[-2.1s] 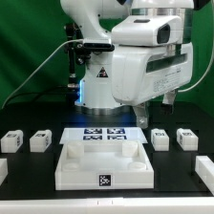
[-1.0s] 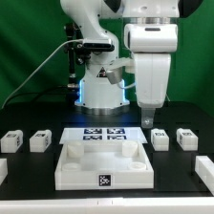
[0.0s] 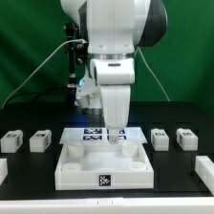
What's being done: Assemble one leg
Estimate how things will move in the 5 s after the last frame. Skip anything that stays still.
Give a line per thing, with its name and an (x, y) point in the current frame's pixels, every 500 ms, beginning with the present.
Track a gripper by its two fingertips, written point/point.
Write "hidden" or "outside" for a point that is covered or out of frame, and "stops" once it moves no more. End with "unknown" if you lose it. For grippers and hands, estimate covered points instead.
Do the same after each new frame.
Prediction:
white square tabletop: (104, 165) (105, 166) (105, 166) (108, 167) (113, 169) (124, 171) (149, 178) (154, 180) (157, 181) stops
gripper: (113, 143)/(109, 131) (107, 152)/(105, 140) (104, 151)/(103, 142) (104, 147)/(103, 146) (104, 147)/(103, 146) (124, 152)/(124, 151) (144, 159)/(144, 158) (148, 161)/(147, 160) (148, 161)/(147, 160) (153, 168)/(149, 158) (153, 170)/(148, 156)

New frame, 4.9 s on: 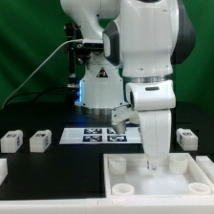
gripper: (153, 170)/(148, 156) (153, 170)/(148, 156) (162, 154)/(168, 143) (178, 145)/(200, 137) (187, 140)/outside (179, 138)/(209, 135) (179, 136)/(208, 135) (181, 138)/(210, 137) (176, 140)/(204, 140) (181, 141)/(199, 140) (184, 141)/(196, 140)

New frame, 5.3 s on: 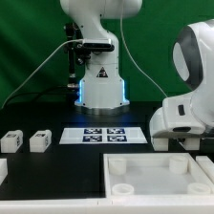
white table leg with tags: (189, 139) (193, 129) (195, 116) (197, 105) (196, 108) (196, 110) (204, 126) (209, 137) (208, 143) (206, 152) (204, 161)
gripper: (184, 141)/(196, 140) (192, 123)/(206, 122) (186, 99)/(201, 97) (189, 101)/(204, 98) (190, 92)/(207, 90) (189, 95)/(206, 93) (196, 125)/outside (202, 130)/outside (190, 141)/(209, 139) (190, 149)/(208, 146) (194, 154)/(212, 151)

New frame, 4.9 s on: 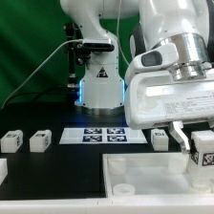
white square tabletop: (157, 181) (156, 179) (157, 179) (157, 180) (157, 180) (157, 180) (157, 180) (157, 180) (160, 177) (161, 176) (162, 178)
white table leg with tags: (204, 159) (203, 165) (202, 165) (202, 165) (202, 165) (202, 165) (203, 165) (203, 165) (204, 164) (202, 164) (202, 165)
gripper: (194, 153)/(212, 150) (193, 159)/(211, 157) (190, 161)/(212, 158) (182, 162)/outside (182, 162)/outside (183, 158)/outside (192, 158)/outside (187, 166)/outside (195, 163)/outside (193, 162)/(212, 162) (199, 163)/outside

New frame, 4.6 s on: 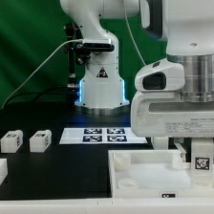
white square tabletop: (161, 177) (162, 179) (162, 179) (162, 180) stops
white table leg with tags: (202, 164) (202, 165) (205, 166) (206, 167) (208, 167) (208, 167) (205, 167) (205, 168) (207, 169) stops
gripper: (192, 163)/(212, 164) (201, 163)/(212, 170) (203, 164)/outside (192, 163)/outside (189, 167)/outside (199, 166)/outside (200, 167)/outside (206, 168)/(212, 174) (197, 164)/outside (192, 168)/outside (191, 172)/outside

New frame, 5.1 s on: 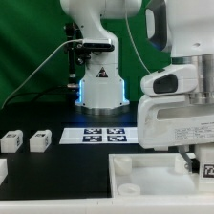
gripper: (196, 172)/outside (197, 171)/outside (205, 170)/outside (206, 169)/outside (195, 166)/outside (187, 170)/outside (193, 169)/outside (196, 167)/outside (202, 164)/(212, 171) (206, 164)/(208, 173) (204, 162)/outside

